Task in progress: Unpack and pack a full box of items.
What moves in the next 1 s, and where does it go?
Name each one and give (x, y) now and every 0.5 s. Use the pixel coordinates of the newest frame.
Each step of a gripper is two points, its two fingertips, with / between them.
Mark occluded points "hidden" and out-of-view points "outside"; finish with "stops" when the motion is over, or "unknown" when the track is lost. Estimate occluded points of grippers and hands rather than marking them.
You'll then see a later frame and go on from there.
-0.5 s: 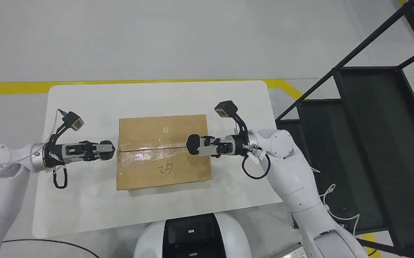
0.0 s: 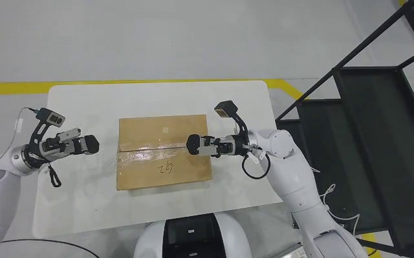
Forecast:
robot's left gripper: (101, 142)/(77, 131) (129, 158)/(115, 148) (132, 155)/(130, 146)

